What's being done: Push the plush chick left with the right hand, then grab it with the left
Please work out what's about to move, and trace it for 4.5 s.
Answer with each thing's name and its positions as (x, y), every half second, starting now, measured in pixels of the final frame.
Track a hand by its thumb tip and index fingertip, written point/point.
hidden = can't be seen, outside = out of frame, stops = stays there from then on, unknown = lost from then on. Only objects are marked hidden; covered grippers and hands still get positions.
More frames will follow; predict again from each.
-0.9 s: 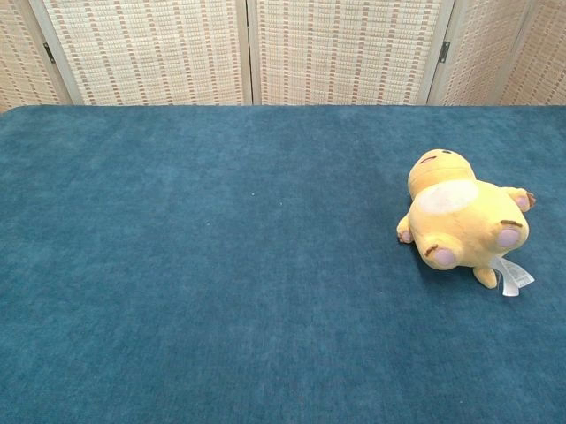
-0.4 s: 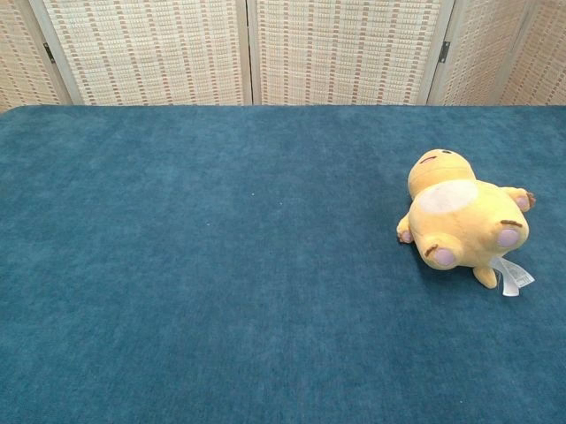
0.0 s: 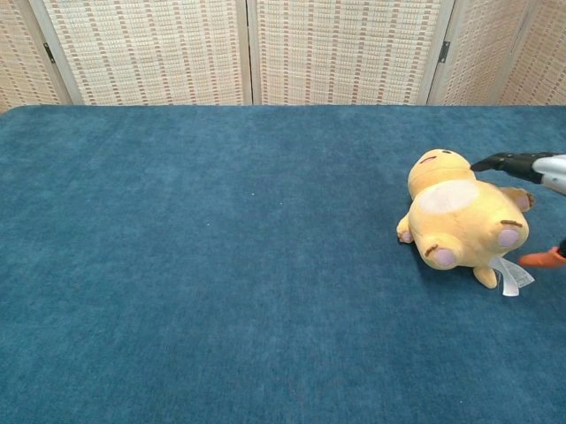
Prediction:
yellow plush chick: (463, 215) (431, 216) (311, 255) (244, 275) (251, 272) (251, 272) (254, 274) (252, 283) (189, 275) (62, 264)
left robot hand: outside outside outside outside outside (194, 315)/(270, 197) (222, 316)/(291, 216) (239, 325)/(294, 266) (186, 294)/(227, 244) (54, 276)/(101, 223)
right robot hand: (520, 261)/(471, 168) (444, 250)/(411, 185) (331, 288)/(284, 211) (310, 302)/(248, 196) outside outside outside outside outside outside

